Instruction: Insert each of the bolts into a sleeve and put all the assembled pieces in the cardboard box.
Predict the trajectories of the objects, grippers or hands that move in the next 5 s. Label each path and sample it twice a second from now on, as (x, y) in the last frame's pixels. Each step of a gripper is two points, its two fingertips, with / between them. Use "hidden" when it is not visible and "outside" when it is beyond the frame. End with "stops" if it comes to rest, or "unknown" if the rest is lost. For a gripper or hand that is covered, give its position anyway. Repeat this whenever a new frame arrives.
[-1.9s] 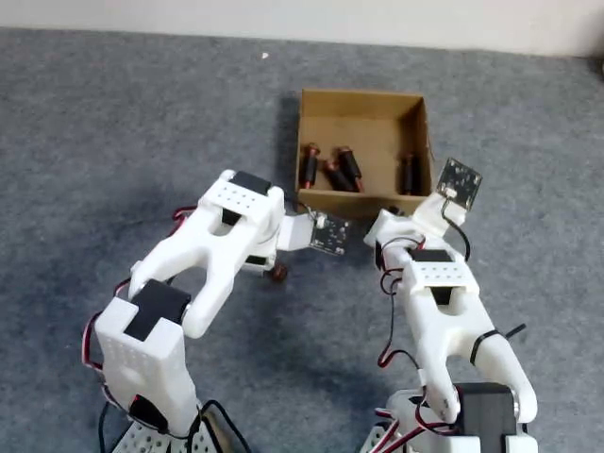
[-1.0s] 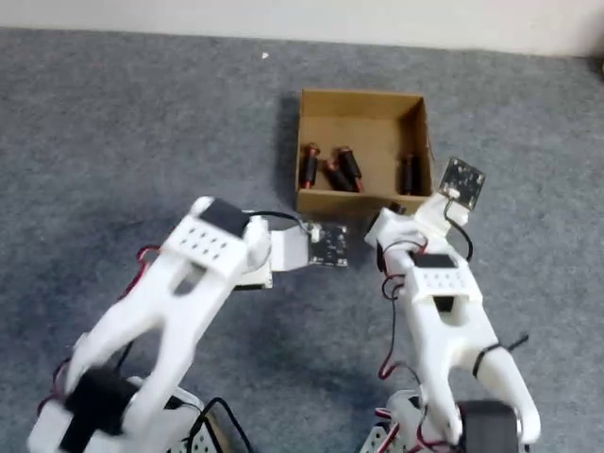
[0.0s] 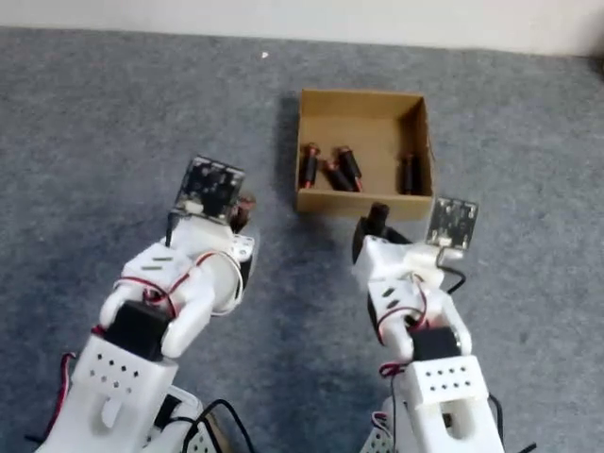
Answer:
copper-coloured bolt: (242, 214) (238, 201) (258, 195) (280, 186) (300, 201) (296, 198) (288, 196) (301, 212) (312, 226) (330, 226) (342, 225)
black cylindrical sleeve: (377, 219) (356, 229) (333, 219) (319, 226) (319, 226) (319, 227) (311, 230) (311, 232) (314, 231) (330, 227) (342, 226)
left gripper: (237, 211)/(248, 214) (231, 196)/(249, 195) (252, 192)/(269, 190) (264, 177)/(287, 174) (283, 194)/(308, 192) (277, 191)/(302, 187) (270, 189)/(293, 184) (287, 202)/(308, 202) (292, 210)/(314, 219) (277, 216)/(298, 223) (223, 208)/(230, 210)
right gripper: (364, 218)/(384, 226) (343, 228)/(365, 232) (320, 216)/(344, 214) (306, 225)/(331, 218) (307, 226)/(330, 219) (307, 226)/(330, 219) (298, 230)/(321, 220) (299, 232)/(321, 221) (302, 231)/(324, 221) (317, 223)/(341, 215) (328, 220)/(352, 214)

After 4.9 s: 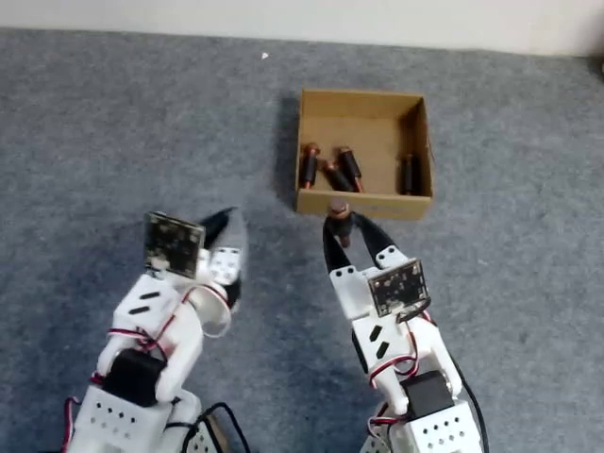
copper-coloured bolt: (342, 224) (342, 232) (355, 237) (382, 190) (393, 144) (374, 166) (368, 173) stops
black cylindrical sleeve: (342, 224) (342, 233) (356, 239) (383, 193) (393, 146) (374, 166) (368, 172) stops
left gripper: (233, 208)/(240, 210) (183, 208)/(189, 211) (174, 218)/(179, 221) (175, 223)/(179, 226) (175, 223)/(179, 226) (175, 223)/(179, 226) (175, 223)/(179, 226) (175, 223)/(179, 226) (175, 223)/(179, 226) (168, 216)/(173, 218) (163, 221)/(169, 223)
right gripper: (328, 218)/(352, 212) (328, 228)/(352, 223) (343, 235)/(367, 231) (369, 194)/(392, 190) (381, 153)/(402, 150) (376, 160)/(400, 156) (380, 157)/(402, 154) (390, 187)/(403, 187) (394, 220)/(402, 221) (397, 218)/(404, 220) (393, 241)/(400, 243)

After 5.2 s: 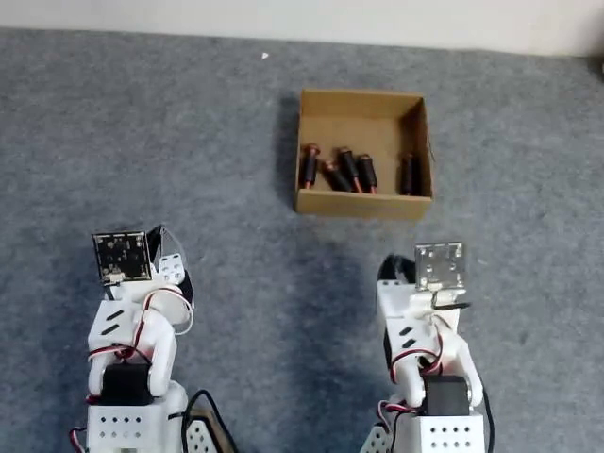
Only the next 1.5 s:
left gripper: (161, 224)/(167, 226) (160, 257)/(165, 259) (158, 291)/(164, 292) (158, 305)/(163, 306)
right gripper: (391, 254)/(397, 256) (388, 281)/(395, 282) (386, 307)/(393, 308) (385, 319)/(392, 320)

